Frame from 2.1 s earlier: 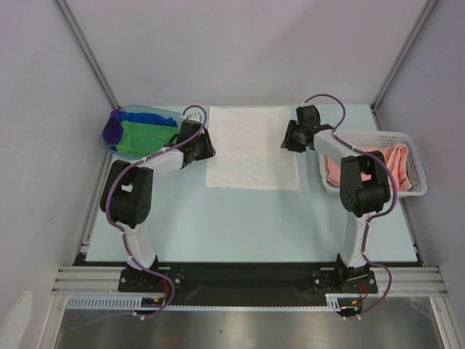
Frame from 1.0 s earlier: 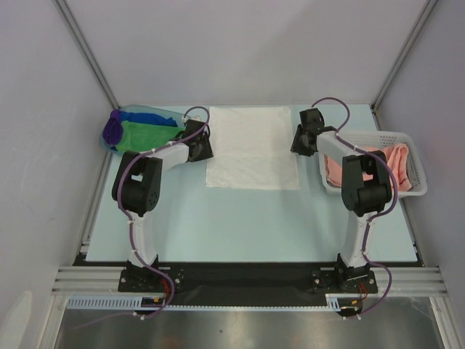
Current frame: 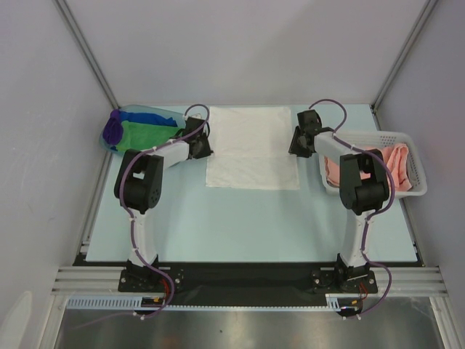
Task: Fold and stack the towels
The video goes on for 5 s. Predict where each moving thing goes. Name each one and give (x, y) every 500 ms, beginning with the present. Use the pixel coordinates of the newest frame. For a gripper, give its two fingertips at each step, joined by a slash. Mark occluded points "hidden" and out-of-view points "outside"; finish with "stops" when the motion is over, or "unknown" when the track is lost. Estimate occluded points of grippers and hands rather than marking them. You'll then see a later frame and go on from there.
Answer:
robot's left gripper: (208, 154)/(209, 154) (210, 151)/(210, 151) (211, 150)/(211, 149) (211, 149)/(211, 149) (213, 146)/(213, 146) (212, 143)/(212, 143) (211, 139)/(211, 139) (209, 138)/(209, 138) (207, 146)/(207, 146) (205, 148)/(205, 148) (206, 159)/(206, 159)
robot's right gripper: (291, 153)/(297, 155) (291, 151)/(296, 153) (290, 151)/(295, 152) (292, 151)/(294, 151) (294, 148)/(294, 148) (297, 143)/(297, 143) (298, 137)/(298, 137) (301, 134)/(301, 134) (301, 143)/(301, 143) (300, 144)/(300, 144) (300, 157)/(300, 157)

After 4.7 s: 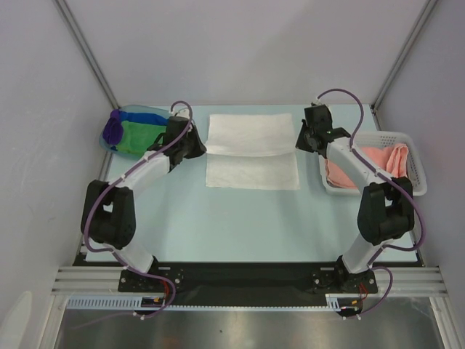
white towel: (252, 152) (252, 153) (253, 154) (253, 155) (253, 156) (253, 158) (253, 159) (254, 161) (254, 161) (251, 165) (246, 178)
robot's left gripper: (205, 149)/(205, 149) (207, 165)/(207, 165) (207, 161)/(208, 161) (205, 159)/(205, 159) (207, 178)/(207, 178) (206, 176)/(206, 176) (205, 177)/(205, 177) (202, 186)/(207, 185) (201, 185)/(210, 183) (208, 182)/(208, 182) (194, 208)/(194, 208)
robot's right gripper: (301, 145)/(301, 145) (300, 164)/(300, 164) (300, 158)/(300, 158) (303, 156)/(303, 156) (302, 176)/(302, 176) (301, 173)/(301, 173) (301, 180)/(301, 180) (297, 195)/(302, 196) (291, 197)/(301, 199) (296, 198)/(296, 198) (299, 214)/(301, 215)

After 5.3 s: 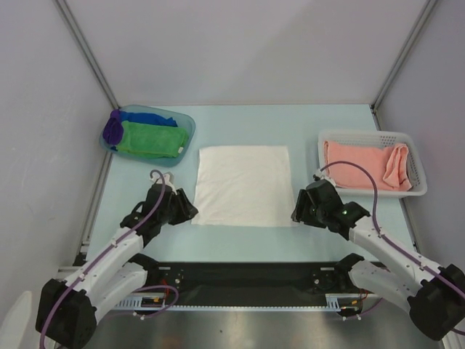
robot's left gripper: (188, 213)/(196, 210) (193, 163)/(203, 160) (195, 156)/(204, 153) (195, 152)/(203, 150) (195, 151)/(203, 149) (196, 151)/(201, 150) (196, 151)/(202, 150) (197, 151)/(202, 150) (198, 150)/(202, 149) (203, 148)/(203, 148) (205, 143)/(205, 143)
robot's right gripper: (293, 216)/(307, 219) (288, 157)/(299, 160) (284, 147)/(294, 150) (284, 145)/(292, 147) (285, 143)/(296, 145) (274, 150)/(283, 151) (284, 152)/(293, 153) (283, 146)/(292, 148) (281, 148)/(287, 149) (284, 147)/(284, 147) (289, 143)/(289, 143)

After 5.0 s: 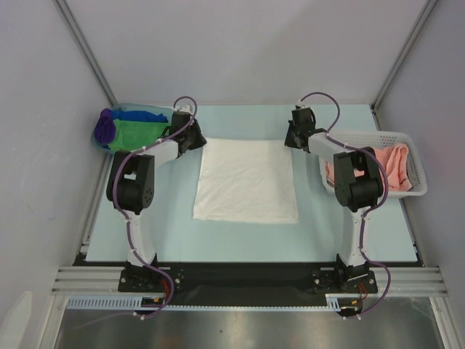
robot's left gripper: (205, 142)/(205, 142) (204, 149)/(204, 149) (201, 165)/(201, 165) (209, 140)/(209, 140) (208, 143)/(208, 143) (204, 152)/(204, 152) (193, 184)/(199, 182) (201, 165)/(205, 163) (205, 169)/(210, 168) (207, 173)/(212, 171) (209, 178)/(213, 176)
robot's right gripper: (289, 142)/(289, 142) (292, 146)/(292, 146) (289, 160)/(289, 160) (290, 140)/(290, 140) (290, 139)/(290, 139) (292, 146)/(292, 146) (291, 171)/(303, 174) (277, 165)/(280, 166) (288, 174)/(292, 175) (284, 139)/(290, 141) (279, 149)/(286, 150)

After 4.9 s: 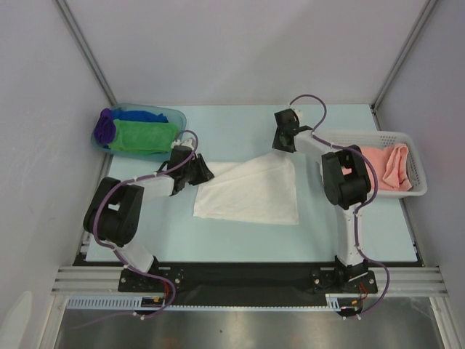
robot's left gripper: (209, 177)/(213, 176) (209, 178)/(213, 177) (209, 179)/(213, 178) (209, 180)/(213, 179) (209, 181)/(213, 179) (202, 178)/(209, 176) (205, 180)/(211, 178) (206, 182)/(211, 180) (200, 181)/(208, 178) (196, 189)/(205, 185) (197, 190)/(206, 186)
robot's right gripper: (278, 146)/(285, 148) (279, 149)/(287, 150) (280, 147)/(280, 147) (287, 145)/(287, 145) (291, 173)/(292, 173) (291, 181)/(304, 186) (271, 162)/(279, 164) (284, 185)/(292, 187) (291, 183)/(299, 186) (291, 186)/(299, 189) (288, 189)/(296, 192)

